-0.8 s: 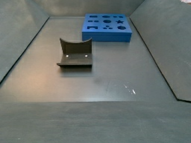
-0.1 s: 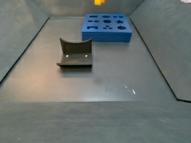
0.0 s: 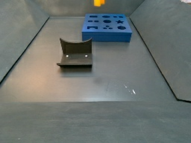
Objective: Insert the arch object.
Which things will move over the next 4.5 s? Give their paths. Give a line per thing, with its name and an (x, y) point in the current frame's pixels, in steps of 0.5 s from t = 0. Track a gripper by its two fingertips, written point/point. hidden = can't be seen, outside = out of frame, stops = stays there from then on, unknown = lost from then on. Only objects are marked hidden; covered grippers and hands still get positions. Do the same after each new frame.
orange arch peg: (99, 2) (97, 4) (94, 8) (92, 12) (93, 16) (91, 16) (91, 16) (93, 16) (94, 20) (94, 25)
robot gripper: outside outside (93, 3)/(93, 1) (93, 8)/(93, 6) (93, 12)/(93, 11) (91, 12)/(91, 10) (91, 12)/(91, 11) (93, 13)/(93, 11) (94, 17)/(94, 15) (94, 23)/(94, 21)

